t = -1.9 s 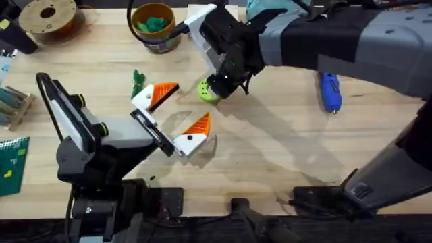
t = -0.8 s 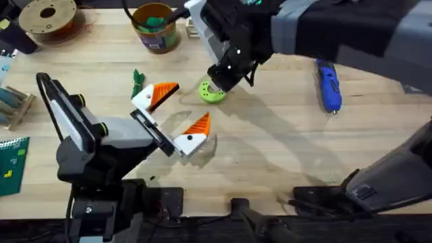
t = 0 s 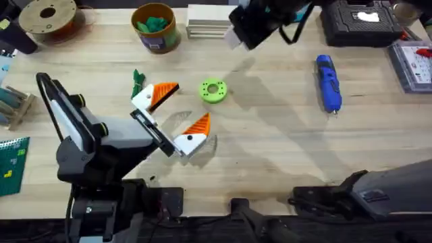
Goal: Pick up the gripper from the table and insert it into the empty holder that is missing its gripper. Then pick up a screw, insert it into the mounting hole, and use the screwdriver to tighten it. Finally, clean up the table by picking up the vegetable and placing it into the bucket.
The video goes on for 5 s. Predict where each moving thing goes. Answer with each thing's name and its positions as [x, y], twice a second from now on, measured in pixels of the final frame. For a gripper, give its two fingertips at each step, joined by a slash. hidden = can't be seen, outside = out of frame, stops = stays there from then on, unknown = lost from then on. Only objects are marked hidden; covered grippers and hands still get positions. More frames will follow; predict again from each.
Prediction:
right gripper: [240, 36]/[244, 40] [229, 38]/[233, 41] [218, 39]/[222, 42] [194, 52]/[198, 56] [170, 66]/[174, 70] [150, 77]/[154, 81] [145, 90]/[149, 93] stops

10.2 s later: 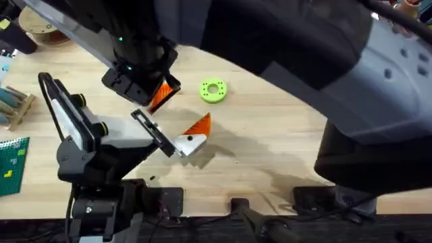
right gripper: [147, 95]/[151, 98] [149, 95]/[153, 99] [149, 95]/[153, 99] [149, 95]/[154, 99] [146, 91]/[154, 97] [141, 84]/[152, 92] [141, 80]/[152, 87] [142, 75]/[152, 82] [140, 77]/[149, 83] [139, 78]/[146, 83] [140, 82]/[146, 86]

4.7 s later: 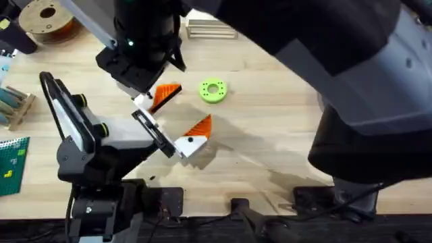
small black screw: [150, 96] hidden hidden [151, 97] [151, 97] [151, 97] [151, 97] [151, 97] [155, 101] [161, 109] [163, 111]
left gripper: [181, 86]/[211, 114] [181, 86]/[211, 114] [181, 86]/[211, 114] [181, 86]/[211, 114] [181, 86]/[211, 114] [181, 86]/[211, 114] [181, 86]/[211, 114] [181, 87]/[210, 113] [184, 90]/[205, 110] [191, 97]/[198, 103] [193, 98]/[195, 101]
right gripper: [138, 79]/[144, 84] [141, 84]/[146, 88] [144, 88]/[148, 92] [142, 86]/[146, 89] [164, 33]/[168, 36] outside outside outside [378, 19]/[379, 24] [342, 58]/[343, 63] [342, 67]/[343, 74]

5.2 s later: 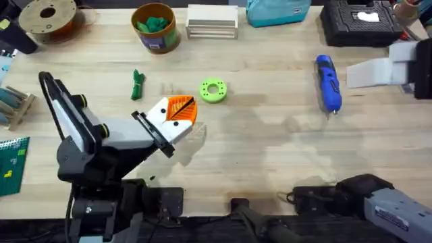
blue electric screwdriver: [329, 84] [329, 84] [329, 84] [329, 84] [329, 84] [328, 81] [327, 78] [330, 68] [339, 36] [325, 12] [285, 15]
right gripper: [348, 72]/[350, 79] [335, 75]/[348, 79] [322, 78]/[347, 79] [312, 81]/[344, 79] [307, 82]/[340, 78] [309, 77]/[339, 76] [312, 72]/[338, 73] [318, 60]/[340, 63] [327, 30]/[352, 34] outside outside

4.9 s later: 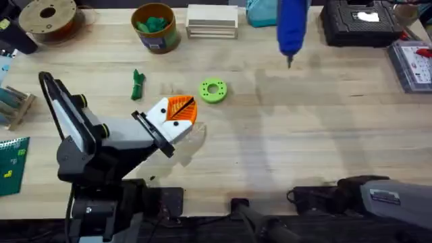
blue electric screwdriver: [292, 14] [254, 22] [242, 25] [229, 28] [173, 39] [135, 46] [121, 48] [114, 51] [109, 51] [114, 47] [118, 45]
right gripper: outside outside outside [219, 0]/[217, 14] [159, 4]/[154, 26] [122, 10]/[114, 41] [120, 16]/[108, 58] [116, 24]/[106, 66] [113, 27]/[104, 68] [116, 22]/[106, 62] [119, 20]/[108, 58]

